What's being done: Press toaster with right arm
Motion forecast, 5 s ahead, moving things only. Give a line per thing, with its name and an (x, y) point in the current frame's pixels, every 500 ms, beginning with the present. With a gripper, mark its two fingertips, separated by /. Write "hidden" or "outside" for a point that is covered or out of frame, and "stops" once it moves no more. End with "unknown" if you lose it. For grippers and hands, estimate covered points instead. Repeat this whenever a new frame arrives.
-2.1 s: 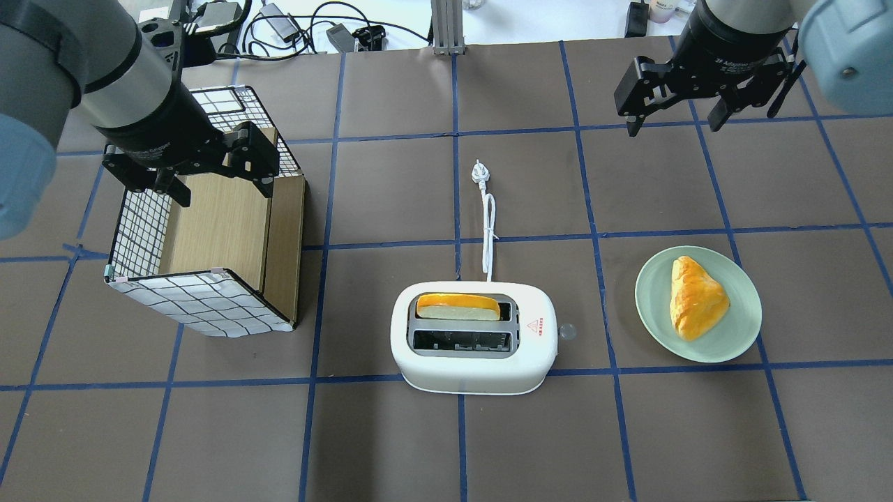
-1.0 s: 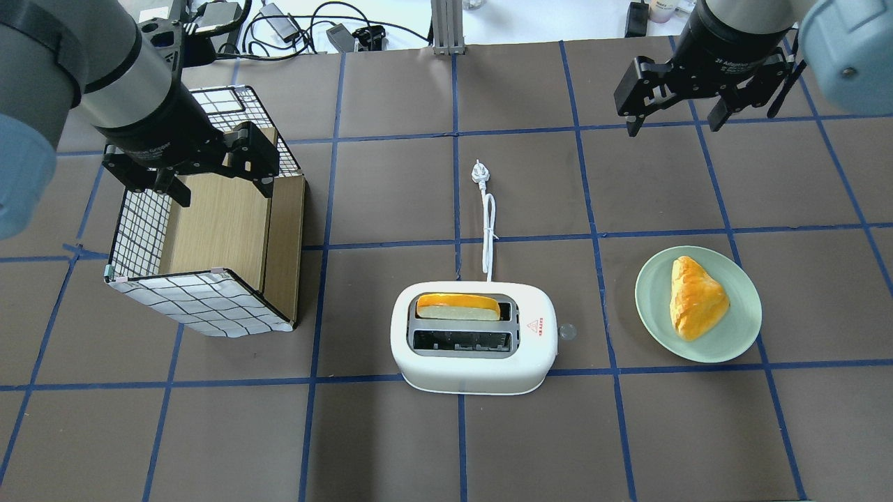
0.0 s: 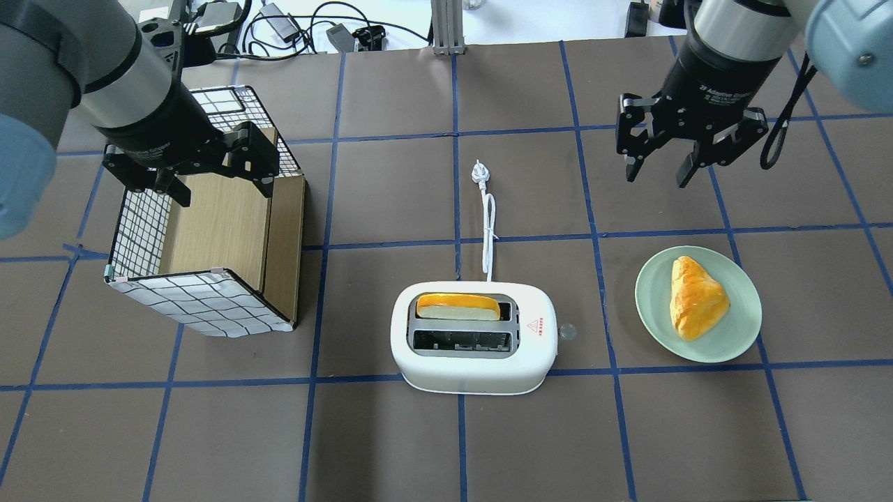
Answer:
right gripper: (629, 180)/(681, 185) (622, 204)/(639, 208) (602, 277)/(609, 280) (591, 309)/(598, 311) (581, 320)/(586, 322) (574, 319)/(580, 320) (567, 317)/(573, 318) (565, 322)/(571, 324) (565, 331)/(571, 334) stops

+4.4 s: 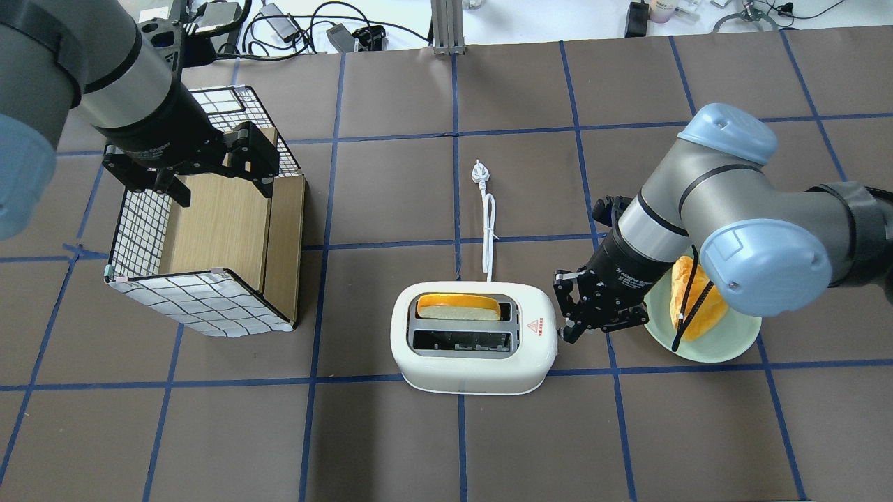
right gripper: (565, 339)/(571, 342) (564, 337)/(569, 340) (562, 336)/(568, 339) (561, 343)/(567, 345) (557, 354)/(564, 356) (557, 353)/(564, 355) (576, 310)/(583, 313) (601, 247)/(610, 250) (615, 172)/(663, 177) (627, 139)/(707, 134) (654, 138)/(738, 124)

